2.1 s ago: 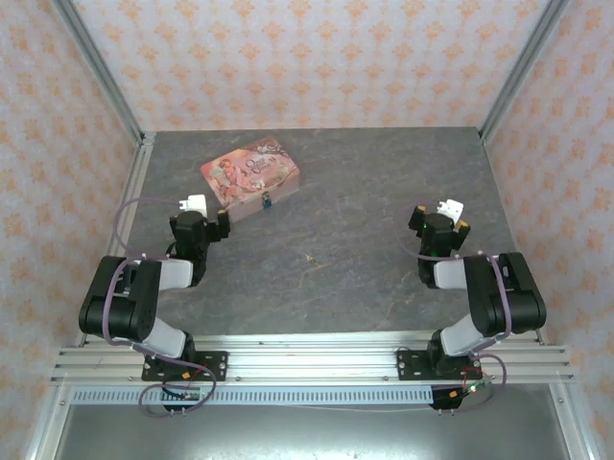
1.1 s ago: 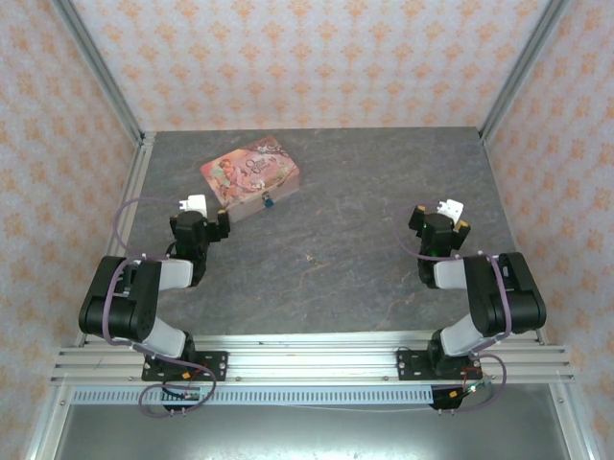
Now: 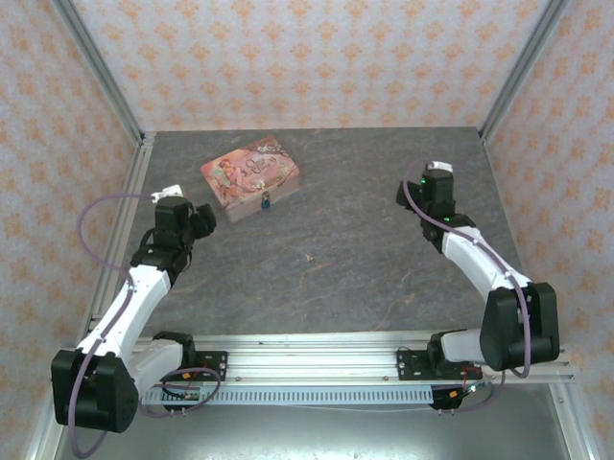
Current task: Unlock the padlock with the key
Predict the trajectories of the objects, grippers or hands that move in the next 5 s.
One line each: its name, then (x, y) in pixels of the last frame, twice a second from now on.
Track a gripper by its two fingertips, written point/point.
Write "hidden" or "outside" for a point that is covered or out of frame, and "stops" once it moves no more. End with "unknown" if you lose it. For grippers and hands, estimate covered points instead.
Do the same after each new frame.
robot's left gripper: (179, 218)/(204, 210) (260, 266)/(278, 260) (295, 263)/(302, 259) (298, 262)/(304, 258) (301, 257)/(307, 252) (260, 246)/(270, 239) (240, 262)/(251, 254) (236, 263)/(248, 255) (236, 263)/(248, 255) stops
robot's right gripper: (408, 187)/(434, 193) (340, 237)/(351, 237) (327, 250)/(334, 251) (325, 253)/(329, 254) (326, 252)/(330, 252) (310, 248)/(322, 243) (305, 259)/(316, 253) (307, 261)/(316, 255) (307, 261)/(314, 256) (312, 262)/(314, 260) (313, 261)/(313, 261)

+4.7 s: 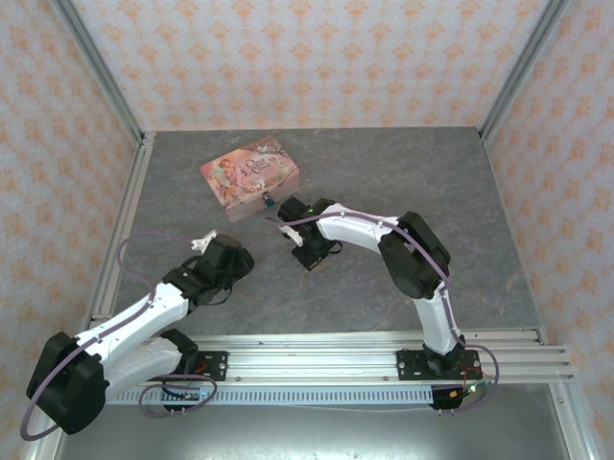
small metal keys: hidden hidden hidden hidden hidden hidden (284, 245) (285, 238) (288, 234) (291, 235) (290, 240)
robot's left gripper: (234, 266)/(246, 257) (231, 266)/(245, 256) (231, 270)/(247, 258) (249, 257)/(260, 248) (268, 236)/(275, 230) (286, 238)/(291, 235) (287, 236)/(288, 236) (282, 218)/(282, 218) (297, 216)/(297, 216) stops
robot's right gripper: (313, 261)/(313, 261) (313, 261)/(314, 261) (309, 257)/(310, 256) (299, 248)/(299, 248) (294, 249)/(294, 249) (293, 251)/(293, 250) (292, 251)/(293, 250) (297, 241)/(306, 234) (292, 228)/(296, 225) stops

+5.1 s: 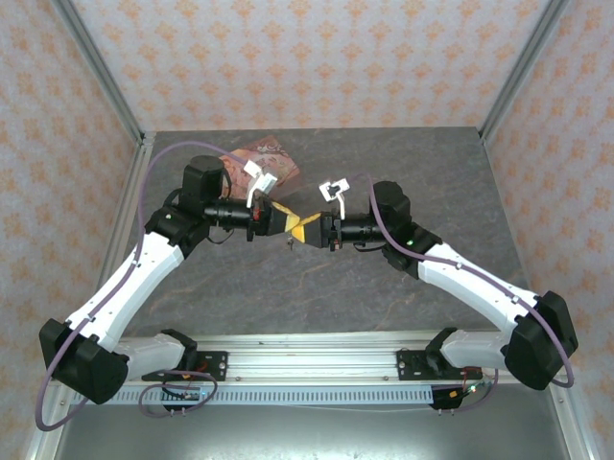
small metal keys: (290, 241) (290, 233) (289, 233) (293, 218) (290, 219) (291, 218) (291, 218) (292, 220) (293, 232) (292, 240) (292, 241)
robot's left gripper: (298, 219)/(298, 219) (299, 219)/(299, 219) (297, 216)/(298, 220) (278, 208)/(282, 215) (282, 214)/(284, 217) (288, 218)/(289, 220) (288, 221)/(288, 221) (290, 220)/(290, 220) (289, 232)/(289, 232) (289, 237)/(289, 237) (290, 238)/(290, 238)
robot's right gripper: (293, 232)/(295, 229) (291, 237)/(291, 235) (291, 234)/(291, 234) (293, 224)/(293, 224) (292, 222)/(292, 222) (291, 223)/(292, 223) (291, 225)/(291, 225) (292, 226)/(295, 224) (298, 223)/(303, 220) (293, 230)/(298, 227) (293, 231)/(293, 231)

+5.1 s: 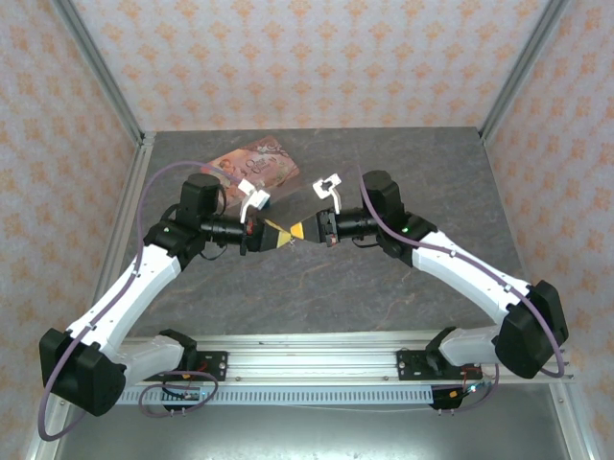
small metal keys: (292, 241) (290, 231) (292, 227) (292, 228) hidden hidden hidden hidden hidden hidden hidden
pink illustrated tin box: (250, 178) (250, 178) (250, 178) (250, 178) (250, 178) (250, 178) (250, 178) (250, 178) (276, 190) (292, 204) (292, 204)
small blue padlock: (266, 202) (266, 202) (266, 202) (266, 202) (266, 202) (266, 202) (266, 202) (266, 202) (283, 218) (291, 236) (291, 236)
robot's left gripper: (289, 236)/(290, 237) (278, 224)/(284, 226) (290, 225)/(294, 227) (291, 226)/(291, 226) (282, 228)/(282, 228) (202, 218)/(202, 218) (185, 207)/(185, 207) (202, 192)/(202, 192) (229, 194)/(229, 194) (242, 198)/(243, 198) (243, 203)/(243, 203)
robot's right gripper: (293, 230)/(293, 230) (293, 222)/(293, 222) (292, 218)/(292, 218) (293, 217)/(293, 217) (294, 217)/(302, 215) (291, 167)/(310, 169) (293, 156)/(310, 160) (282, 164)/(294, 167) (307, 187)/(318, 189) (321, 207)/(338, 211) (322, 190)/(337, 193)

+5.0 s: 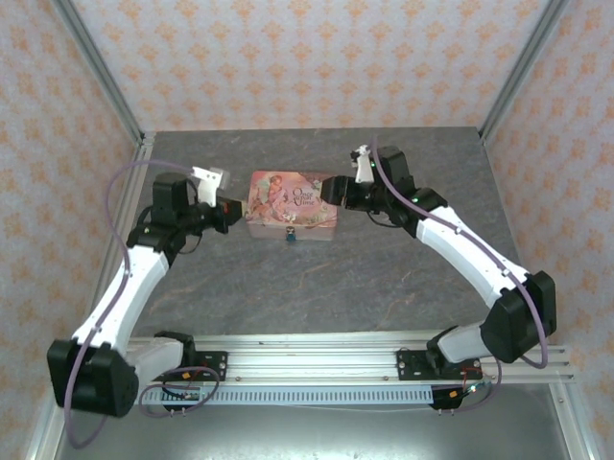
small metal keys: hidden hidden (279, 237) (281, 237) (283, 237) (284, 237) (284, 236) (284, 236) (287, 230) (291, 224) hidden
robot's left gripper: (244, 204)/(244, 204) (270, 230)/(270, 230) (276, 237)/(276, 237) (276, 235)/(276, 235) (270, 224)/(276, 232) (276, 228)/(282, 235) (279, 229)/(283, 234) (281, 233)/(282, 234) (280, 234)/(280, 234) (262, 243)/(262, 243) (246, 265)/(246, 265)
robot's right gripper: (321, 191)/(336, 193) (288, 214)/(297, 214) (279, 225)/(283, 225) (279, 227)/(279, 227) (284, 228)/(284, 228) (286, 229)/(286, 229) (285, 228)/(285, 228) (284, 227)/(284, 227) (283, 225)/(286, 225) (300, 223)/(315, 224) (295, 254)/(312, 253)

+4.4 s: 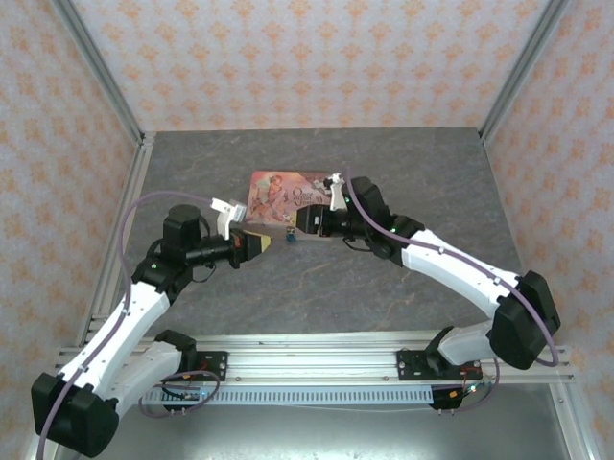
pink illustrated tin box: (292, 204) (291, 203) (291, 203) (290, 201) (289, 198) (287, 193) (286, 192) (285, 192) (285, 192) (284, 189) (283, 186)
small blue padlock: (291, 236) hidden hidden hidden hidden hidden hidden (279, 221) hidden hidden hidden
robot's left gripper: (268, 239)/(269, 239) (247, 263)/(247, 263) (246, 268)/(247, 268) (251, 262)/(251, 262) (252, 263)/(253, 263) (253, 263)/(253, 263) (258, 253)/(258, 253) (266, 252)/(266, 253) (252, 250)/(252, 250) (247, 252)/(247, 252) (247, 253)/(248, 253)
robot's right gripper: (295, 217)/(308, 218) (295, 253)/(313, 252) (283, 239)/(300, 238) (279, 231)/(294, 231) (280, 229)/(295, 229) (286, 224)/(291, 224) (289, 223)/(291, 223) (284, 220)/(285, 220) (275, 226)/(293, 224) (273, 218)/(290, 217) (274, 218)/(290, 218)

